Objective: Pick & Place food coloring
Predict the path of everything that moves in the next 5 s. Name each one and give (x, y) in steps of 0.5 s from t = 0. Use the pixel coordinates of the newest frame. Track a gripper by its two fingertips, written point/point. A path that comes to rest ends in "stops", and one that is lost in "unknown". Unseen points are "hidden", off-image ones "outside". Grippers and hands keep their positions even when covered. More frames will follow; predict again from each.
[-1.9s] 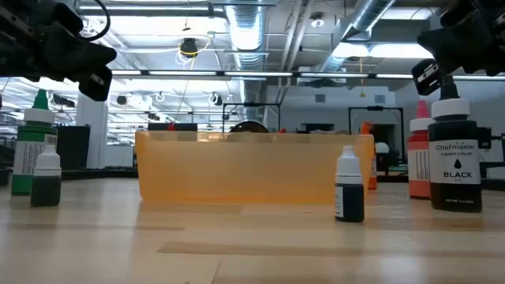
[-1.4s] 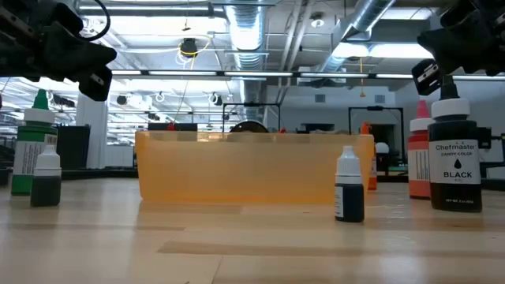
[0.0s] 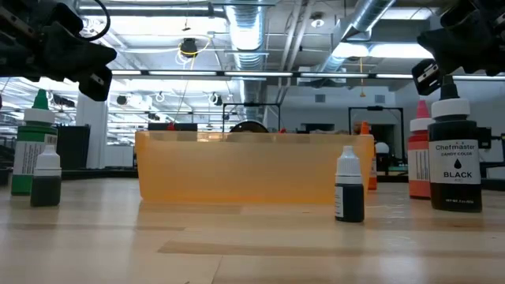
robot's left gripper: (115, 56)/(115, 56) (115, 56)/(115, 56) (127, 29)/(127, 29) (127, 17)/(127, 17) (130, 23)/(130, 23) (133, 32)/(133, 32) (134, 39)/(134, 39) (136, 57)/(136, 57) (137, 79)/(136, 72) (137, 83)/(136, 74) (138, 94)/(138, 85)
robot's right gripper: (418, 40)/(418, 40) (418, 40)/(418, 40) outside outside outside (386, 31)/(386, 31) (383, 74)/(383, 75) (372, 111)/(373, 115) (371, 130)/(372, 133) (357, 132)/(359, 135) (359, 134)/(360, 135)

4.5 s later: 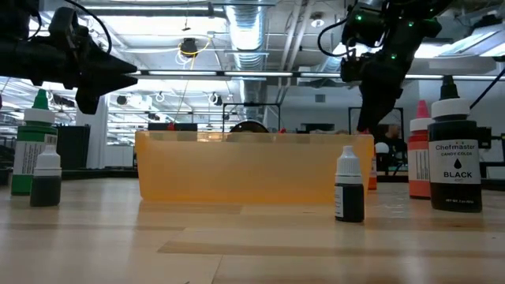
orange food coloring bottle: (366, 159) (366, 159) (366, 159) (360, 143) (346, 104) (333, 72) (325, 77) (313, 125) (308, 156) stops
robot's left gripper: (137, 83)/(136, 74) (138, 94)/(138, 85) stops
robot's right gripper: (357, 132)/(359, 135) (359, 134)/(360, 135) (360, 134)/(360, 135) (360, 134)/(360, 134) (347, 90)/(347, 91) (334, 41)/(333, 43) (319, 48)/(319, 50) (307, 98)/(307, 99) (300, 127)/(300, 126) stops

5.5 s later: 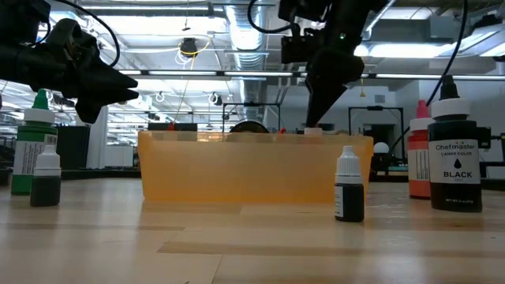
robot's right gripper: (309, 127)/(308, 127) (313, 124)/(310, 123) (330, 93)/(325, 94) (402, 38)/(388, 49) (459, 27)/(435, 40) (422, 74)/(406, 73) (433, 69)/(420, 73) (443, 82)/(439, 85) (438, 69)/(433, 77) (440, 105)/(433, 108) (431, 113)/(426, 115)

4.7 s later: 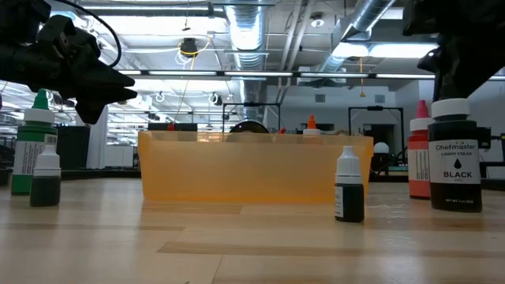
pink food coloring bottle: (424, 154) (424, 154) (424, 153) (424, 153) (422, 153) (421, 151) (380, 62) (344, 43) (274, 181) stops
robot's right gripper: (441, 112)/(434, 114) (433, 112)/(427, 114) (422, 107)/(415, 111) (421, 107)/(415, 110) (418, 108)/(417, 108) (413, 103)/(413, 103) (380, 18)/(380, 18) outside outside outside outside

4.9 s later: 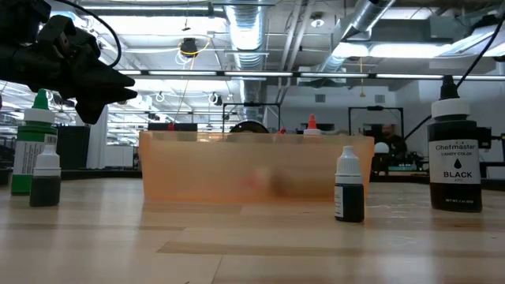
robot's left gripper: (136, 97)/(134, 87) (136, 97)/(134, 87) (136, 97)/(134, 87) (136, 97)/(134, 87) (139, 90)/(138, 80) (143, 70)/(142, 61) (162, 72)/(165, 66) (179, 89)/(183, 87) (169, 104)/(175, 102) (165, 113)/(176, 107) (165, 142)/(177, 139)
robot's right gripper: outside (364, 21)/(364, 21) (381, 60)/(381, 60) (398, 54)/(398, 54) (407, 57)/(407, 57) (409, 62)/(409, 62) stops

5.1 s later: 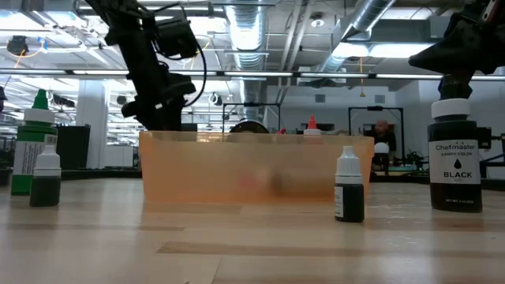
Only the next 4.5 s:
red food coloring bottle: hidden hidden hidden hidden (207, 11) (230, 65) (223, 95) (216, 119) (207, 135) (198, 151)
robot's left gripper: (168, 145)/(180, 143) (169, 151)/(177, 150) (169, 132)/(176, 131) (213, 38)/(216, 28) (209, 2)/outside (230, 65)/(238, 57) (233, 93)/(242, 89) (201, 108)/(210, 107) (190, 132)/(200, 132) (192, 135)/(201, 136)

